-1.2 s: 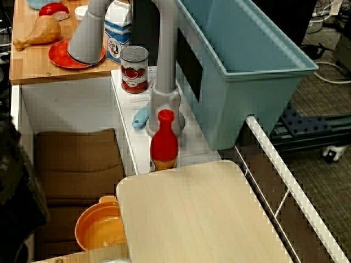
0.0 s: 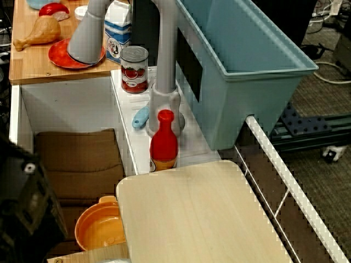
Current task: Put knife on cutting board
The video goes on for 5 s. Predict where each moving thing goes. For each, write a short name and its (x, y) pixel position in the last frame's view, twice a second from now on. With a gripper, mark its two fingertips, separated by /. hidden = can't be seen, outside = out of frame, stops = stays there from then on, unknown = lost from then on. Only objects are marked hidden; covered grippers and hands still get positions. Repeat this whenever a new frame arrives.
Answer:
toy knife with blue handle: (113, 261) (113, 261) (113, 261) (107, 260) (101, 260) (88, 248) (69, 231) (93, 230) (146, 240) (188, 248) (190, 249)
black robot gripper: outside outside outside outside outside outside (20, 230)/(25, 256) (60, 220)/(70, 249) (128, 204)/(145, 237) (182, 191)/(205, 229) (180, 190)/(207, 232)

